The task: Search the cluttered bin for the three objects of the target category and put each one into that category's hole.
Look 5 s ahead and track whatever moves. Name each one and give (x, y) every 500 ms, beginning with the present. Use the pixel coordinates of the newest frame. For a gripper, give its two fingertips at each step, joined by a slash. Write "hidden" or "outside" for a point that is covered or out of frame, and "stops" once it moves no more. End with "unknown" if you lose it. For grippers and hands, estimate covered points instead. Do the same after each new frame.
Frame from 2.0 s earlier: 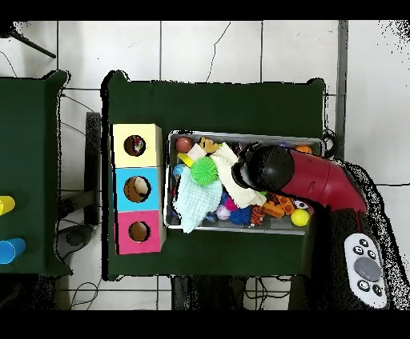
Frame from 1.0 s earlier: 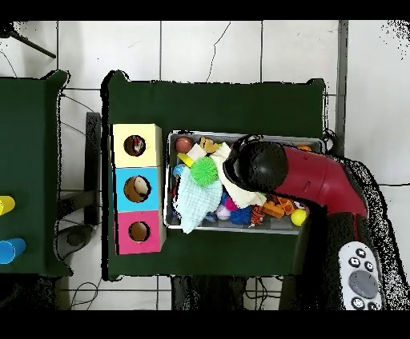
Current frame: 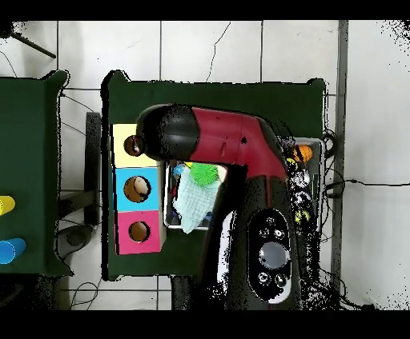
multicolored crumpled wrapper: hidden hidden hidden hidden hidden hidden hidden (121, 142) (126, 151) stops
gripper: (184, 119)/(184, 119) (149, 98)/(149, 98) (135, 94)/(135, 94) (141, 98)/(141, 98) (145, 101)/(145, 101) (142, 110)/(142, 110) (135, 118)/(135, 118) (130, 136)/(130, 136) (136, 143)/(136, 143) (135, 143)/(135, 143) (131, 140)/(141, 149)

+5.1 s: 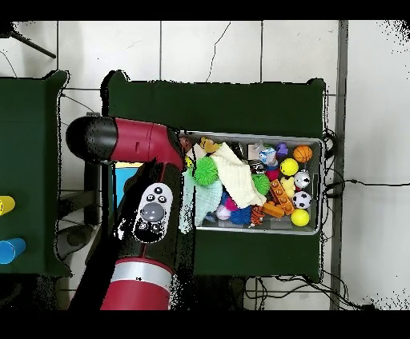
gripper: (131, 140)/(141, 150) (125, 136)/(135, 146) (123, 131)/(133, 142) (133, 138)/(133, 138) (137, 142)/(137, 142) (138, 148)/(138, 148) (138, 153)/(138, 153) (137, 151)/(137, 151) (142, 143)/(142, 143) (146, 141)/(146, 141) (146, 142)/(146, 142)

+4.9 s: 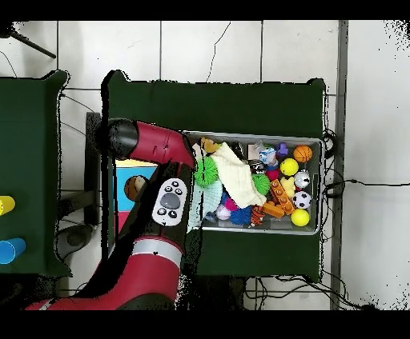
gripper: (146, 142)/(146, 142) (142, 138)/(142, 138) (145, 121)/(145, 121) (166, 109)/(166, 109) (204, 111)/(204, 111) (232, 114)/(232, 114) (227, 132)/(228, 133) (218, 134)/(226, 145) (214, 139)/(222, 150) (205, 157)/(213, 167) (196, 175)/(204, 185)

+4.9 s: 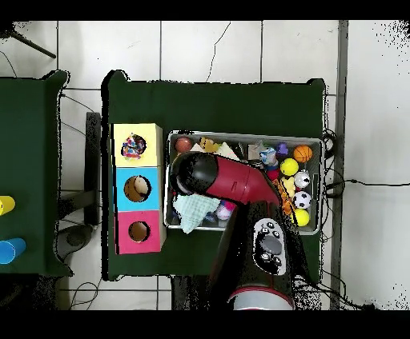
light blue cloth: (197, 198) (197, 198) (197, 197) (197, 194) (197, 195) (197, 194) (218, 182) hidden (282, 176) (287, 177) (288, 177)
gripper: (198, 172)/(206, 183) (193, 178)/(200, 188) (191, 177)/(198, 187) (196, 175)/(200, 181) (196, 180)/(196, 180) (206, 184)/(206, 184) (240, 161)/(240, 161) (272, 158)/(272, 158) (292, 161)/(292, 161) (278, 158)/(287, 169) (260, 162)/(269, 173)

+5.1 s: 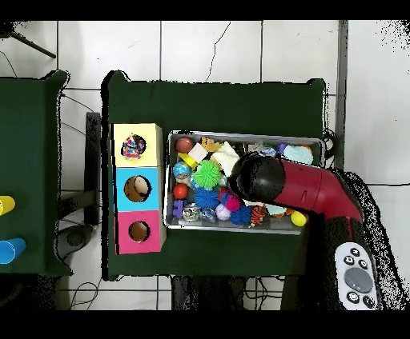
small silver can: (191, 212) (191, 212) (191, 212) hidden hidden hidden (193, 211) (201, 209) (211, 213) (216, 211) (216, 211)
blue-grey crumpled wrapper: (208, 215) (208, 215) (208, 215) hidden hidden hidden (209, 215) (215, 214) (226, 214) (235, 214) (247, 216)
white ball: (223, 212) (223, 212) (223, 212) hidden hidden (223, 212) (223, 212) (225, 213) (229, 214) (235, 213) (234, 214)
blue spiky ball: (240, 215) (240, 215) (240, 215) hidden hidden (240, 215) (240, 215) (242, 215) (245, 216) (252, 214) (254, 214)
orange striped tiger toy: (257, 216) (257, 216) hidden hidden (257, 216) (257, 216) (257, 216) (258, 216) (260, 216) (267, 214) (268, 214)
gripper: (255, 163)/(264, 174) (226, 168)/(235, 178) (208, 168)/(217, 178) (193, 177)/(202, 186) (182, 192)/(190, 201) (179, 200)/(186, 209) (178, 210)/(186, 219) (195, 210)/(202, 219) (214, 212)/(221, 221) (230, 215)/(238, 224) (240, 221)/(248, 230)

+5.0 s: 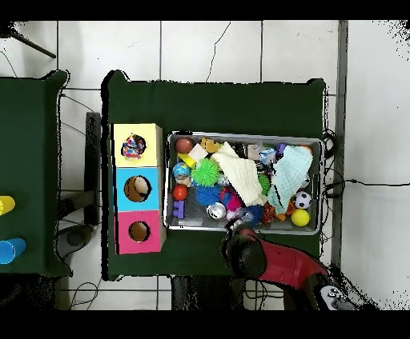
cream cloth: (240, 175) (241, 173) (240, 171) (240, 171) (238, 171) (237, 171) (237, 171) (237, 171) (236, 171) (232, 172) (228, 176)
blue-grey crumpled wrapper: (247, 216) (253, 211) (260, 205) (264, 206) hidden hidden (248, 220) stops
gripper: (240, 221)/(248, 230) (254, 220)/(262, 229) (269, 207)/(277, 215) (271, 192)/(280, 200) (253, 172)/(263, 179) (223, 158)/(232, 165) (213, 161)/(223, 169) (237, 166)/(247, 174) (255, 162)/(264, 171) (240, 173)/(247, 182) (221, 185)/(228, 194)

